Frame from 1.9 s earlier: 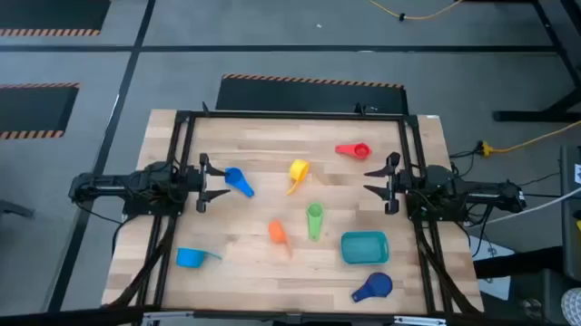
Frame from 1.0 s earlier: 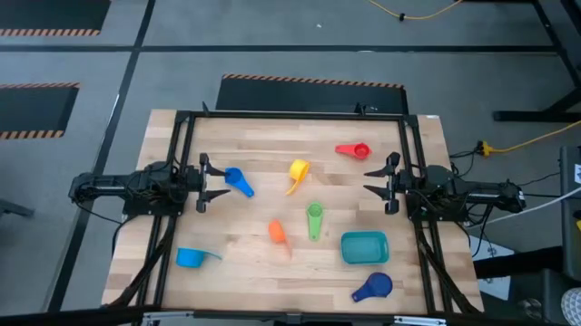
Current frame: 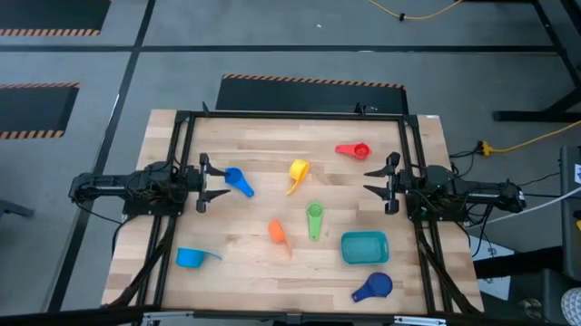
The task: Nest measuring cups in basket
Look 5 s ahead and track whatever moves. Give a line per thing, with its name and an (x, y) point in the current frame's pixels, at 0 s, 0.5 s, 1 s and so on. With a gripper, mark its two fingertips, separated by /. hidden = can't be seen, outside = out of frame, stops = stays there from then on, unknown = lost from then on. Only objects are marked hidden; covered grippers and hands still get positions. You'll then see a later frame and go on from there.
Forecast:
robot's left gripper: (232, 176)/(231, 191) (227, 172)/(226, 187) (223, 167)/(221, 183) (231, 177)/(229, 189) (215, 216)/(219, 220) (198, 236)/(206, 240) (190, 244)/(198, 250) (187, 248)/(194, 255) (190, 249)/(196, 257) (191, 248)/(197, 256) (193, 246)/(200, 255)

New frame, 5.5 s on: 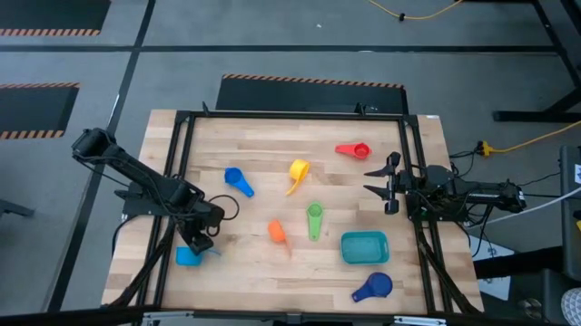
light blue measuring cup: (191, 255) (189, 256) (188, 256) (192, 251) (230, 225) (241, 219) stops
robot's left gripper: (191, 248)/(198, 256) (191, 252)/(195, 259) (193, 255)/(195, 259) (197, 255)/(197, 256) (237, 233)/(237, 234) (245, 227)/(245, 227) (246, 231)/(245, 233) (246, 228)/(246, 232) (247, 225)/(247, 232) (248, 223)/(248, 229) (259, 211)/(259, 217)

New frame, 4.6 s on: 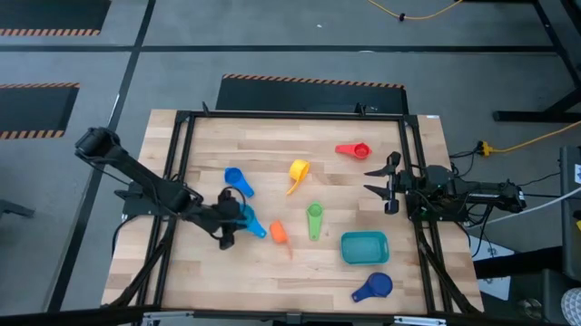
yellow measuring cup: (299, 173) (299, 173) (299, 173) (299, 173) (299, 173) (298, 173) (296, 173) (297, 173) (295, 174) (288, 179) (275, 189)
robot's left gripper: (249, 220)/(250, 226) (260, 207)/(260, 214) (260, 205)/(261, 212) (260, 205)/(261, 212) (260, 205)/(261, 212) (260, 205)/(261, 212) (260, 205)/(261, 212) (260, 205)/(261, 212) (260, 205)/(261, 212) (257, 216)/(257, 223) (237, 243)/(238, 248)
robot's right gripper: (364, 185)/(364, 174) (366, 180)/(367, 169) (363, 169)/(366, 159) (337, 161)/(340, 151) (321, 163)/(324, 153) (306, 164)/(307, 154) (306, 166)/(307, 156) (301, 165)/(303, 156) (301, 163)/(301, 163) (292, 165)/(292, 165) (273, 175)/(273, 175)

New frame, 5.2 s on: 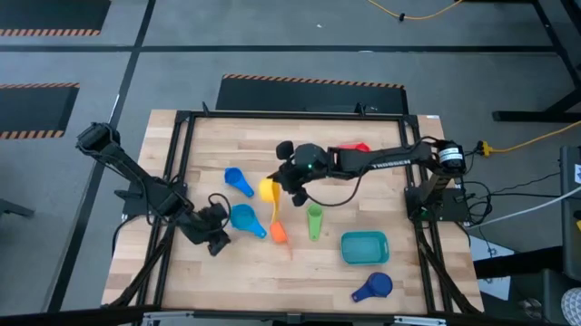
yellow measuring cup: (270, 194) (254, 209) (248, 217) stops
robot's left gripper: (228, 237)/(230, 241) (225, 223)/(228, 227) (224, 223)/(227, 227) (224, 223)/(227, 227) (224, 223)/(227, 227) (224, 223)/(227, 227) (224, 223)/(227, 227) (228, 231)/(231, 235) (240, 242)/(242, 246) (246, 239)/(249, 242) (248, 236)/(251, 239)
robot's right gripper: (268, 179)/(268, 179) (251, 195)/(251, 195) (243, 204)/(243, 204) (243, 204)/(243, 204) (242, 204)/(242, 204) (243, 206)/(240, 203) (242, 208)/(238, 203) (256, 202)/(252, 198) (267, 209)/(263, 205) (266, 211)/(262, 207) (262, 220)/(258, 215)

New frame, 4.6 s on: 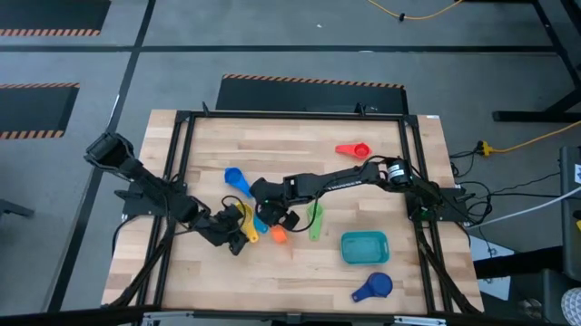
orange measuring cup: (280, 235) (280, 235) (280, 236) (278, 239) (275, 242) (273, 246) stops
robot's right gripper: (266, 214)/(262, 210) (262, 219)/(258, 215) (261, 210)/(258, 206) (261, 220)/(257, 216) (260, 218)/(256, 214) (282, 210)/(278, 206) (339, 215)/(335, 208) (366, 241)/(364, 234) (362, 248)/(359, 242) (355, 259)/(352, 252) (350, 265)/(347, 259)

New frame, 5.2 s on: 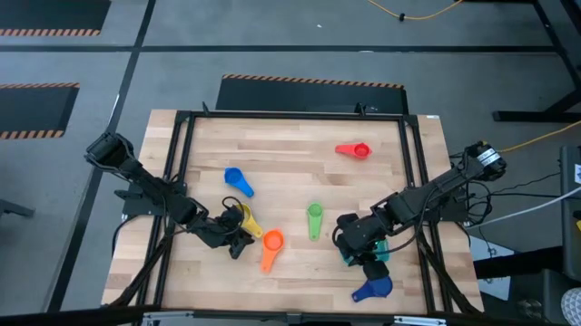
robot's right gripper: (350, 266)/(347, 259) (345, 268)/(341, 262) (351, 276)/(339, 259) (358, 295)/(339, 276) (364, 308)/(343, 292) (366, 307)/(345, 291) (369, 308)/(347, 295) (373, 309)/(354, 299) (374, 308)/(356, 299) (368, 304)/(356, 298) (366, 302)/(355, 297)

